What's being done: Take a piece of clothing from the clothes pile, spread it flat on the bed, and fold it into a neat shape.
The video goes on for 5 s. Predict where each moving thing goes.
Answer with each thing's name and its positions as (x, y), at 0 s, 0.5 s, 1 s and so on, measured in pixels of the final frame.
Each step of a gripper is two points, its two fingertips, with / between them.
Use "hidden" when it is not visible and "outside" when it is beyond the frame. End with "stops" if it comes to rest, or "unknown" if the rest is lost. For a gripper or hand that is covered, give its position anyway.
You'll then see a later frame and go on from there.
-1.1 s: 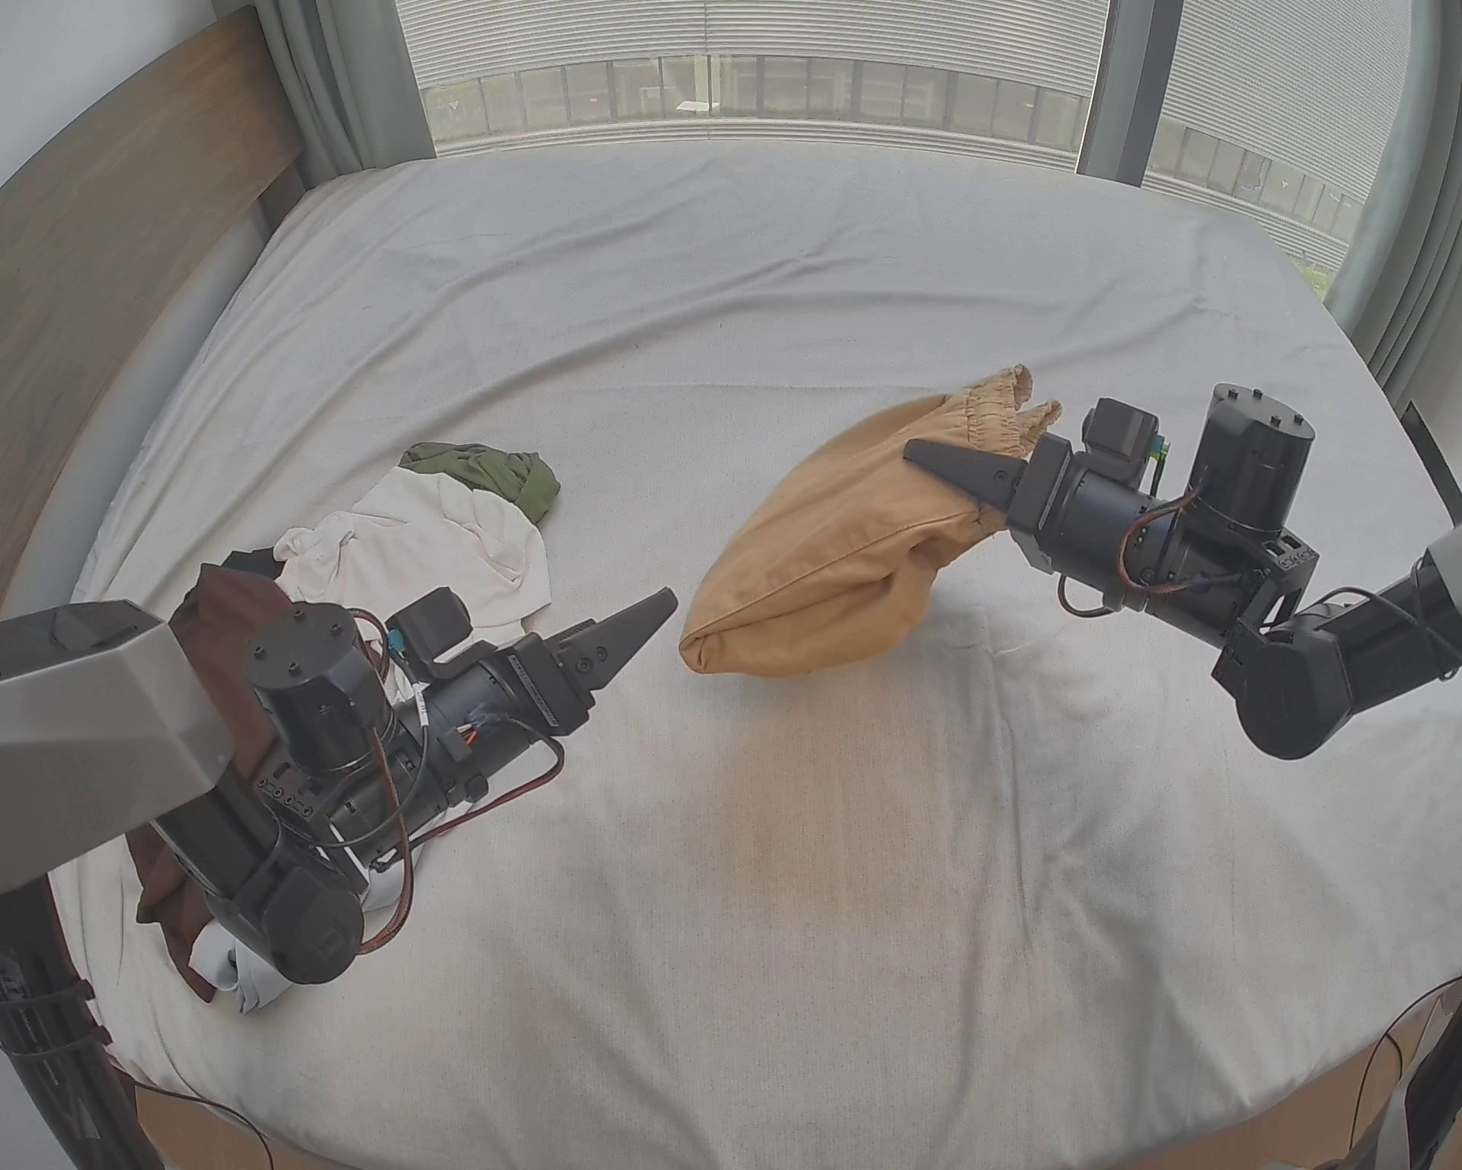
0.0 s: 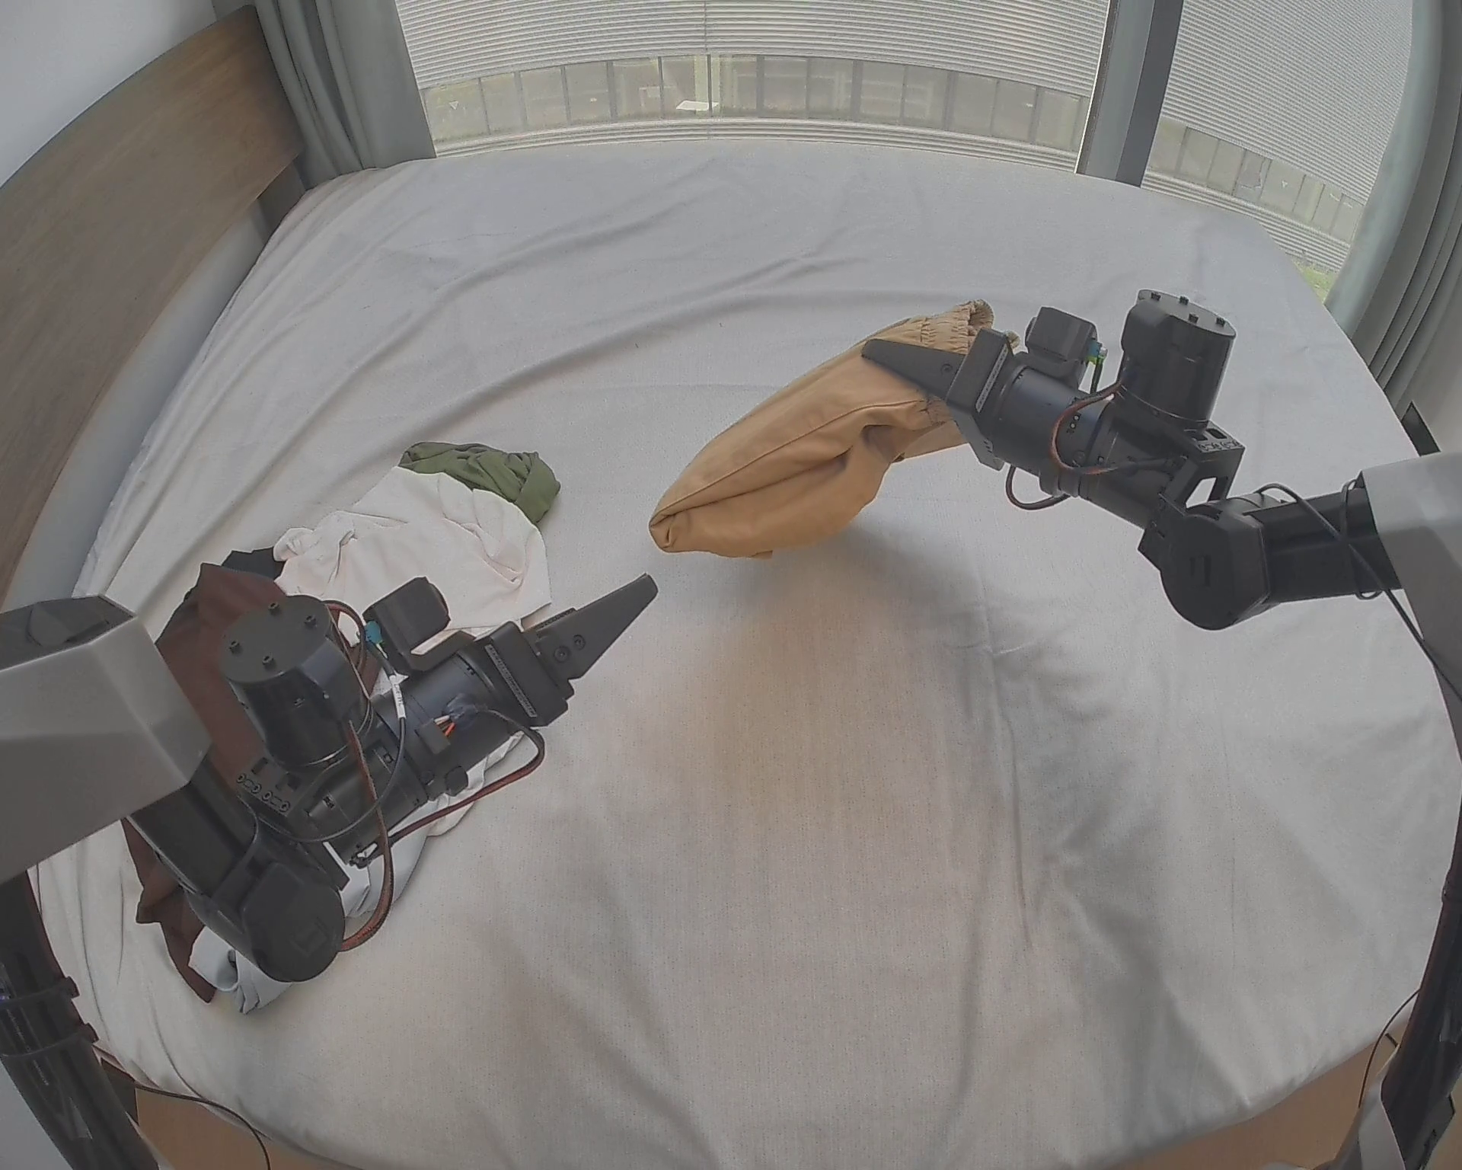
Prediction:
tan shorts: (811, 443) (797, 429) (798, 413) (808, 412) (813, 455) (817, 498) (822, 526) (827, 531) stops
robot's left gripper: (573, 614)/(647, 587) (570, 620)/(643, 592) (562, 618)/(632, 586) (563, 618)/(633, 587) (563, 618)/(633, 587) (562, 618)/(633, 587) (563, 616)/(633, 585) (564, 615)/(634, 583) (562, 610)/(630, 577) (554, 608)/(622, 574) (544, 561)/(608, 527)
robot's right gripper: (869, 337)/(880, 351) (846, 332)/(858, 346) (843, 312)/(855, 326) (856, 300)/(867, 315) (845, 361)/(857, 373) (864, 503)/(877, 512) (900, 551)/(914, 560) (894, 547)/(958, 577) (932, 446)/(1003, 478) (865, 543)/(939, 565) (888, 502)/(965, 527)

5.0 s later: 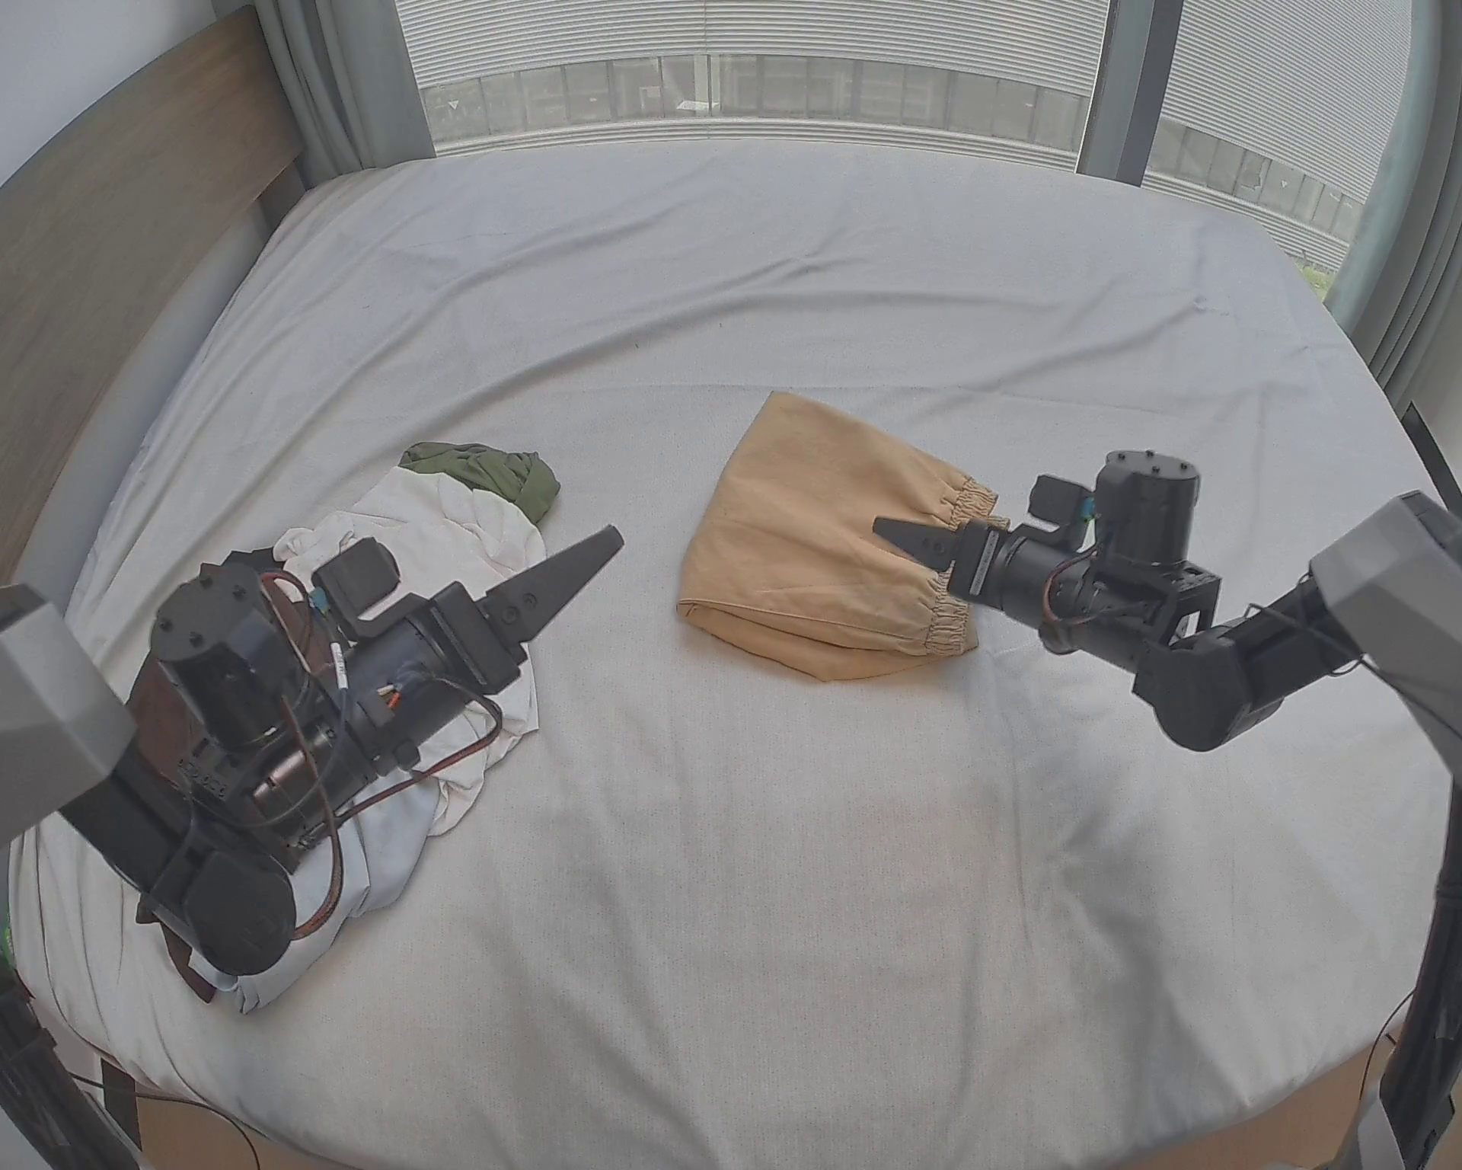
robot's left gripper: (544, 561)/(608, 527) (443, 606)/(515, 642) (308, 692)/(402, 787) (231, 879)/(317, 1000) (142, 978)/(230, 1106) (87, 977)/(189, 1047) (85, 981)/(190, 1049) (70, 979)/(177, 1045) stops
robot's right gripper: (888, 502)/(965, 527) (1063, 489)/(1131, 517) (1279, 645)/(1311, 636) (1366, 777)/(1388, 739) (1393, 943)/(1437, 886) (1386, 970)/(1458, 908) (1368, 996)/(1444, 917) (1379, 981)/(1452, 913) (1382, 976)/(1460, 907) (1374, 984)/(1446, 926) (1388, 966)/(1460, 920)

